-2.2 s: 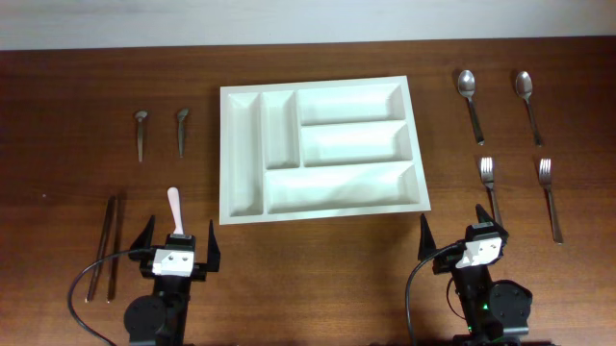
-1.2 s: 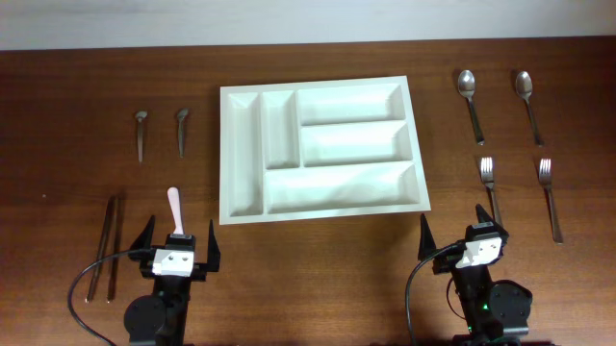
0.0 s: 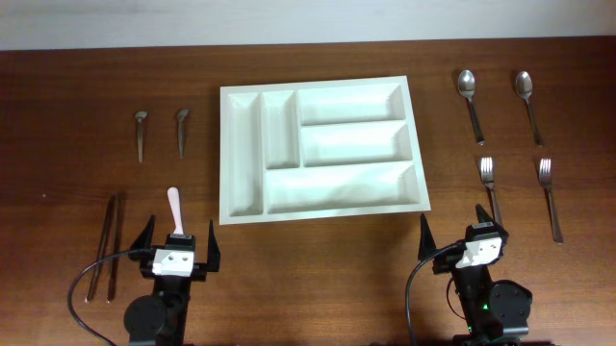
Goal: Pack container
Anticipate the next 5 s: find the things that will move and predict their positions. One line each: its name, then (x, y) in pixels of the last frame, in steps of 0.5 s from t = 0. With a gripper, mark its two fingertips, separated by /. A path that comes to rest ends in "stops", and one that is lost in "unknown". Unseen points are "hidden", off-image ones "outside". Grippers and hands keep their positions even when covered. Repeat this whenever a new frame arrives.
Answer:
robot's right gripper: (424, 215)/(475, 207) (424, 216)/(475, 207) (480, 202)/(541, 211) (548, 153)/(612, 162) (544, 155)/(596, 164) (506, 186)/(549, 187) (479, 182)/(517, 172) (478, 195)/(518, 189) (472, 201)/(514, 198) stops

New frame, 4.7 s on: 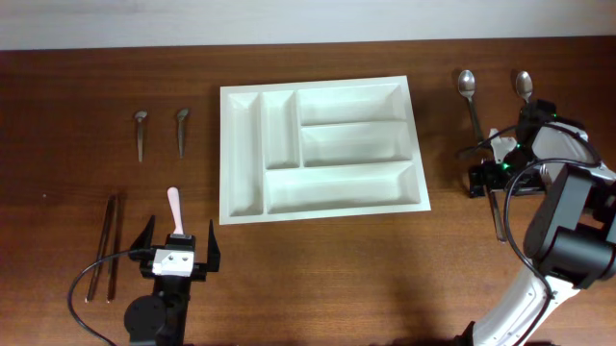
metal fork: (493, 199) (493, 199) (493, 199) (491, 199) (489, 194) (496, 165) (467, 126) (404, 92) (373, 95) (357, 102) (355, 104)
robot's right gripper: (472, 197)/(513, 194) (473, 199)/(506, 198) (479, 200)/(496, 199) (483, 199)/(491, 199) (486, 199)/(487, 199) (494, 189)/(494, 189) (473, 106)/(473, 106) (397, 83)/(398, 83) (377, 85)/(377, 86) (361, 97)/(361, 97) (359, 104)/(359, 104)

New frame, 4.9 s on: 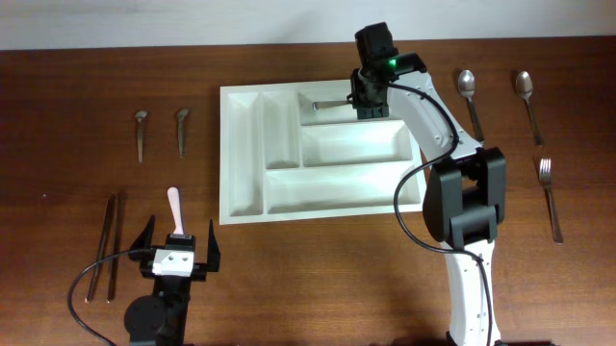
robot's right gripper: (359, 102)/(359, 102) (359, 99)/(359, 105) (362, 74)/(369, 103) (478, 55)/(513, 84) (528, 112)/(579, 118) (562, 149)/(613, 146) (538, 175)/(582, 173) (547, 193)/(588, 196) (534, 199)/(575, 202) (533, 200)/(574, 202) (548, 202)/(558, 203)

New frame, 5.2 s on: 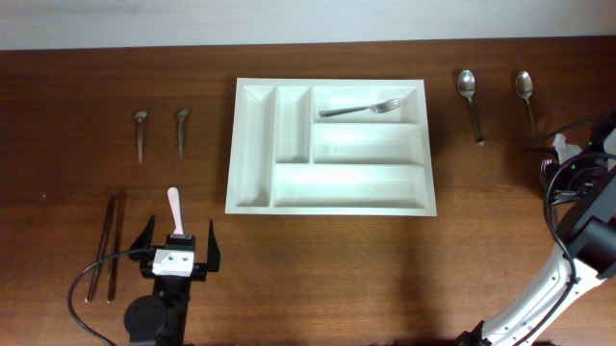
metal fork: (552, 200) (529, 165) (506, 131) (456, 90) (408, 68) (376, 77) (366, 93) (363, 105) (362, 114) (361, 119) (361, 119)
robot's right gripper: (551, 202)/(554, 202) (540, 184)/(541, 184) (508, 128)/(509, 128) (476, 66)/(476, 66) (402, 69)/(402, 69) (370, 72)/(370, 73) (368, 97)/(368, 98) (371, 96)/(371, 101) (385, 50)/(409, 84) (457, 74)/(500, 76) (457, 110)/(498, 109)

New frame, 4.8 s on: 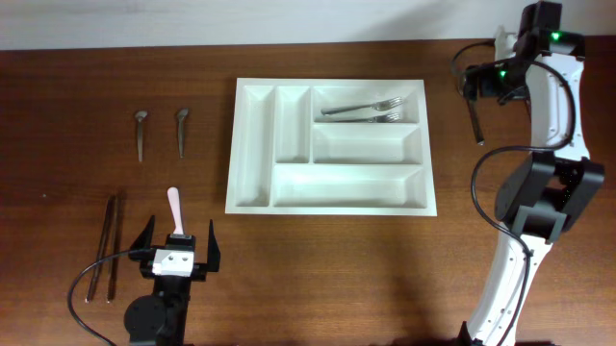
large metal spoon: (472, 106) (472, 106) (472, 106) (472, 106) (473, 106) (471, 105) (475, 96) (488, 74) (456, 71) (407, 91) (387, 112)
robot's right gripper: (465, 93)/(507, 92) (452, 125)/(491, 123) (452, 123)/(490, 120) (454, 117)/(489, 113) (463, 115)/(479, 114) (470, 112)/(472, 112) (477, 96)/(477, 96) (500, 54)/(500, 54) (451, 74)/(452, 74) (388, 90)/(388, 90) (361, 115)/(361, 115)

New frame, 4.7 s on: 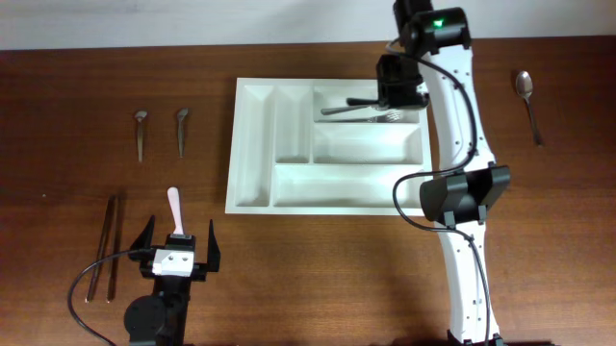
large metal spoon: (391, 102) (385, 119) (379, 137) (376, 144) (373, 147) stops
robot's right gripper: (379, 104)/(379, 104) (358, 116)/(358, 116) (372, 133)/(372, 134) (373, 140)/(373, 144) (372, 118)/(382, 145) (423, 45)/(467, 61) (511, 57)/(558, 62) (523, 95)/(565, 98) (529, 105)/(573, 106) (524, 107)/(566, 106) (515, 117)/(555, 116)

